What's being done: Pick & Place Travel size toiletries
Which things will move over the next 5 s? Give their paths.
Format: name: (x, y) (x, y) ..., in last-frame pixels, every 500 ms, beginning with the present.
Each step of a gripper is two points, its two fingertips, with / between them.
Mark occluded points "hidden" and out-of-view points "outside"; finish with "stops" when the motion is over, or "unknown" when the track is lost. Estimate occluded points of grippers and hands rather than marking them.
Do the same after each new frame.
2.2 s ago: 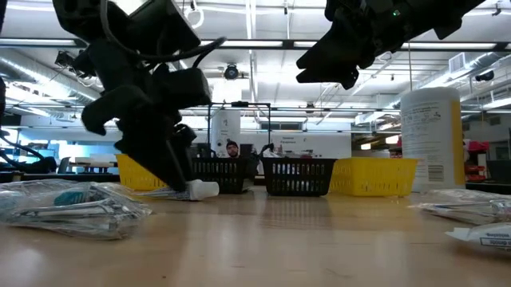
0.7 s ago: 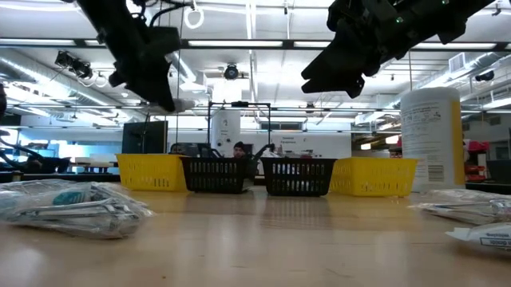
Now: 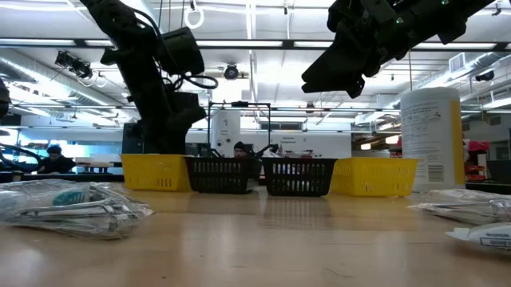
wrapped teal toothbrush: (42, 199) (42, 199) (42, 199) (42, 199) (42, 199) (42, 199) (42, 199) (42, 199) (49, 199) (56, 199) (56, 199)
bagged metal nail clipper: (102, 198) (102, 198) (102, 198) (102, 198) (102, 198) (102, 198) (102, 198) (102, 198) (106, 198) (111, 199) (113, 199)
robot's left gripper: (177, 166)/(182, 166) (167, 172)/(172, 172) (166, 173)/(173, 173) (164, 159)/(176, 156) (158, 127)/(159, 119) (158, 82)/(143, 66) (138, 101)/(108, 86) (91, 153)/(37, 151) (68, 182)/(8, 185) (96, 166)/(44, 174) (99, 191)/(51, 204)

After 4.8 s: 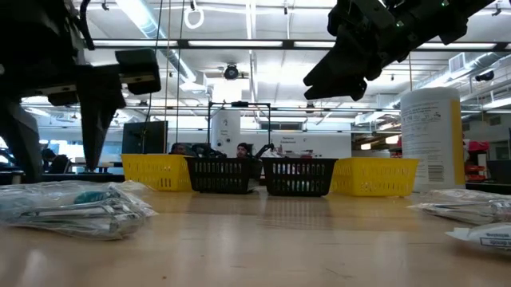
wrapped teal toothbrush: (57, 199) (54, 199) (43, 201) (139, 119) (194, 77) (240, 46) (239, 48) (238, 51) (250, 64) (285, 81) (303, 100)
bagged metal nail clipper: (113, 199) (113, 199) (126, 202) (134, 203) stops
large bagged metal nail clipper: (77, 218) (77, 218) (97, 221) (109, 221) stops
robot's left gripper: (95, 167)/(43, 179) (98, 192)/(52, 205) (70, 202)/(60, 205) (122, 140)/(116, 143) (233, 47)/(234, 46) (244, 44)/(245, 42) (245, 46)/(247, 45) (244, 47)/(246, 45) (243, 50)/(247, 46) (234, 60)/(239, 57) (186, 46)/(189, 43)
robot's right gripper: (305, 82)/(305, 96) (305, 83)/(305, 95) (305, 82)/(305, 96) (303, 80)/(304, 93) (276, 39)/(277, 53) (252, 29)/(257, 44) (237, 27)/(241, 36) (241, 37)/(242, 40) (241, 44)/(242, 46) (289, 68)/(290, 69) (292, 108)/(293, 109)

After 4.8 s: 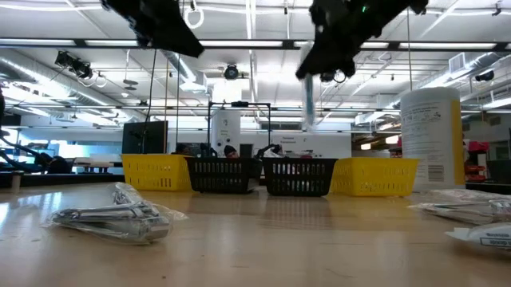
wrapped teal toothbrush: (307, 86) (295, 120) (283, 154) (281, 161) stops
bagged metal nail clipper: (471, 210) (471, 210) (471, 210) (471, 210) (471, 210) (471, 210) (471, 210) (444, 193) (400, 164) (355, 134) (356, 140)
robot's left gripper: (200, 55)/(204, 52) (180, 49)/(182, 46) (178, 51)/(180, 49) (173, 58)/(174, 55) (173, 66)/(173, 64) (175, 70)/(175, 67) stops
robot's right gripper: (297, 77)/(298, 78) (287, 131)/(287, 132) (279, 140)/(284, 142) (268, 105)/(274, 112) (331, 85)/(314, 103) (492, 144)/(421, 151) outside/(432, 205) (507, 224)/(439, 218) (468, 226)/(437, 222) (349, 156)/(339, 152) (336, 131)/(339, 131)

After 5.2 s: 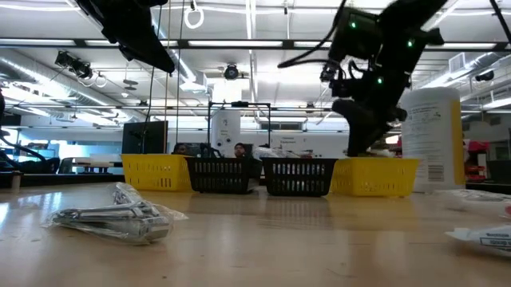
robot's left gripper: (173, 71)/(172, 68) (173, 71)/(173, 68) (172, 71)/(171, 67) (169, 69)/(167, 65) (161, 69)/(158, 63) (78, 83)/(56, 65) outside outside outside outside (168, 91)/(168, 91)
robot's right gripper: (350, 156)/(354, 155) (352, 175)/(358, 174) (327, 156)/(336, 155) (271, 86)/(277, 98) (289, 102)/(293, 112) stops

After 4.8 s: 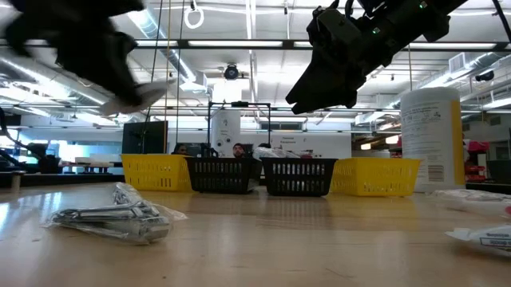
small white tube: (137, 98) (174, 106) (176, 151) hidden hidden hidden hidden hidden hidden hidden hidden
wrapped pink toothbrush: (484, 202) (484, 202) (484, 202) (484, 202) (484, 202) (484, 202) (484, 202) (484, 202) (460, 179) (426, 158) (353, 143)
robot's left gripper: (140, 105)/(137, 105) (176, 109)/(178, 108) (173, 156)/(176, 157) (167, 163)/(174, 166) (191, 131)/(198, 131) (195, 116)/(200, 114) (195, 111)/(201, 110) (197, 110)/(203, 108) (197, 110)/(203, 108) (172, 81)/(176, 78) (170, 71)/(174, 68)
robot's right gripper: (288, 101)/(293, 111) (287, 100)/(293, 110) (287, 100)/(293, 110) (287, 100)/(293, 110) (286, 98)/(291, 108) (286, 98)/(295, 112) (416, 138)/(426, 157) (496, 207)/outside (501, 221)/(507, 223) (362, 126)/(364, 128) (277, 91)/(279, 92)

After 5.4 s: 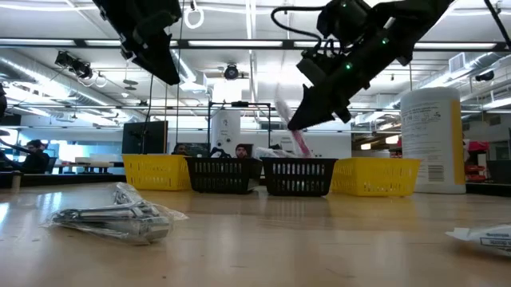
wrapped pink toothbrush: (295, 132) (293, 144) (291, 156) stops
bagged metal nail clipper: (136, 203) (136, 203) (136, 203) (136, 203) (136, 203) (134, 203) (135, 203) (165, 193) (252, 142) (268, 119) (270, 121)
robot's left gripper: (173, 84)/(177, 83) (174, 84)/(179, 83) (173, 84)/(179, 83) (174, 87)/(177, 84) (182, 80)/(174, 69) (161, 146)/(139, 138) (137, 202)/(100, 201) (151, 198)/(141, 199) (242, 141)/(240, 141) (261, 119)/(260, 119) (262, 118)/(261, 118)
robot's right gripper: (290, 127)/(291, 128) (287, 142)/(291, 145) (278, 118)/(286, 126) (290, 96)/(295, 108) (298, 91)/(302, 107) (298, 91)/(301, 106) (298, 91)/(302, 107) (298, 91)/(301, 106) (279, 95)/(281, 109) (277, 117)/(279, 125) (279, 121)/(279, 123)

